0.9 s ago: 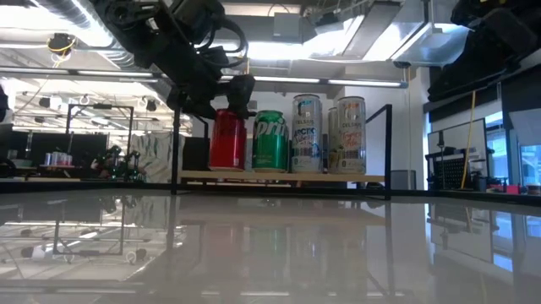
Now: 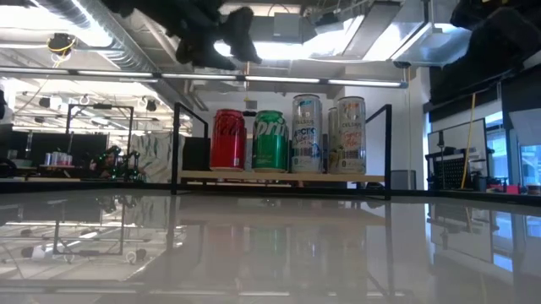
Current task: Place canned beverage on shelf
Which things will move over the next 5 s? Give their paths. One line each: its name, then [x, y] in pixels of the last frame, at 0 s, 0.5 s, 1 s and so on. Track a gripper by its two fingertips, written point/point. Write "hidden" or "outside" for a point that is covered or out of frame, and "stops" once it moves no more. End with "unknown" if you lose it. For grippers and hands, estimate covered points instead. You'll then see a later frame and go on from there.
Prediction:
robot's left gripper: [236, 67]/[261, 62] [260, 60]/[266, 40] [233, 46]/[233, 45] [186, 57]/[186, 56] [176, 67]/[175, 66] [159, 69]/[157, 67] [154, 79]/[153, 77] [138, 70]/[137, 69] [140, 79]/[140, 77] stops
robot's right gripper: [432, 93]/[430, 102] [421, 66]/[418, 85] [427, 54]/[423, 59] [445, 48]/[443, 50] [453, 47]/[453, 47] [438, 62]/[438, 62] [432, 78]/[432, 78] [436, 77]/[436, 77] [429, 80]/[429, 80] [426, 85]/[426, 85] [426, 85]/[426, 85]

